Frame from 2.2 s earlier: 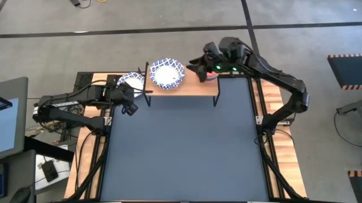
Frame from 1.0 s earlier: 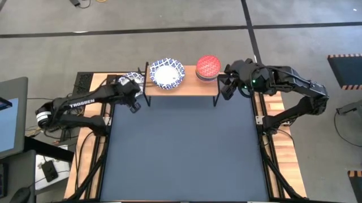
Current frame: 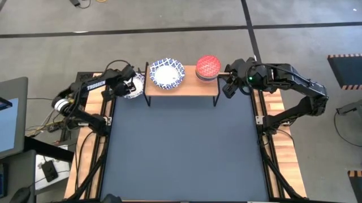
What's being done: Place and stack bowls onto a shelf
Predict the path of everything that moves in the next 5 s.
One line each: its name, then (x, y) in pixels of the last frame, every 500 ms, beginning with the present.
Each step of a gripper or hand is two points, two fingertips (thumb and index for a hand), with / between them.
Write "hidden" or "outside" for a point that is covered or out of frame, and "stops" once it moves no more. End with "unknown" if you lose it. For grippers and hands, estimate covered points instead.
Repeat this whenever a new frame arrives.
blue and white patterned bowl: (132, 85) (132, 86) (131, 86) (134, 84) (137, 78) (142, 73) (159, 73) (163, 71) (164, 71) (174, 72) (191, 91)
robot's left gripper: (118, 97)/(124, 95) (121, 96)/(127, 93) (120, 97)/(125, 95) (120, 90)/(121, 90) (116, 72)/(116, 72) (129, 71)/(129, 71) (143, 67)/(143, 67) (145, 63)/(146, 65) (142, 63)/(146, 64) (147, 64)/(147, 64) (149, 63)/(149, 63)
robot's right gripper: (223, 78)/(228, 72) (224, 79)/(229, 72) (224, 77)/(230, 71) (223, 80)/(228, 74) (211, 80)/(216, 74) (183, 75)/(186, 70) (168, 73)/(173, 67) (177, 57)/(177, 57) (171, 65)/(171, 65) (171, 64)/(173, 63) (184, 48)/(188, 45)

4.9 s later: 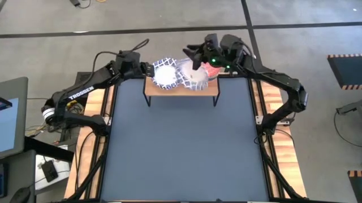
blue and white patterned bowl: (193, 74) (188, 126) (189, 129) (188, 129) (187, 129) (181, 111) (172, 88) (166, 70) (168, 72) stops
robot's left gripper: (148, 63)/(148, 63) (150, 62)/(150, 62) (147, 75)/(147, 75) (150, 86)/(150, 86) (150, 96)/(150, 96) (145, 93)/(145, 93) (140, 91)/(140, 91) (137, 93)/(137, 93) (136, 93)/(136, 93) (137, 94)/(137, 94) (157, 109)/(157, 109)
robot's right gripper: (183, 50)/(187, 47) (182, 69)/(184, 67) (194, 121)/(196, 116) (197, 143)/(196, 137) (195, 145)/(194, 141) (175, 126)/(175, 125) (168, 87)/(168, 87) (167, 80)/(167, 79) (169, 83)/(169, 78) (165, 83)/(167, 76) (178, 93)/(178, 89)

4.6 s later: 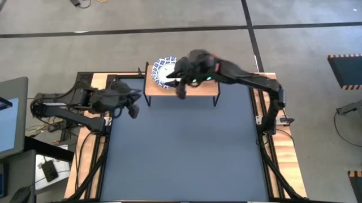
robot's left gripper: (141, 94)/(141, 94) (158, 112)/(158, 112) (152, 102)/(152, 102) (141, 104)/(141, 104) (138, 109)/(138, 109) (141, 111)/(141, 111) (138, 112)/(138, 112) (139, 115)/(139, 115) (141, 114)/(141, 114) (142, 119)/(142, 119) (142, 120)/(142, 120)
robot's right gripper: (165, 83)/(167, 77) (180, 96)/(181, 92) (208, 97)/(208, 96) (224, 107)/(224, 106) (237, 110)/(237, 110) (235, 115)/(235, 114) (230, 117)/(230, 117) (227, 119)/(227, 119) (228, 119)/(228, 118) (227, 122)/(227, 121) (227, 123)/(227, 123)

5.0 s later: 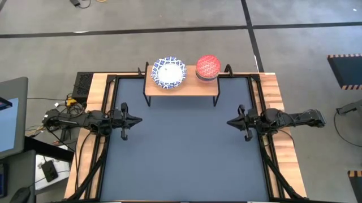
human hand: outside outside outside outside outside outside outside outside (8, 201)/(26, 186) (3, 201)/(20, 188) (4, 202)/(19, 189)

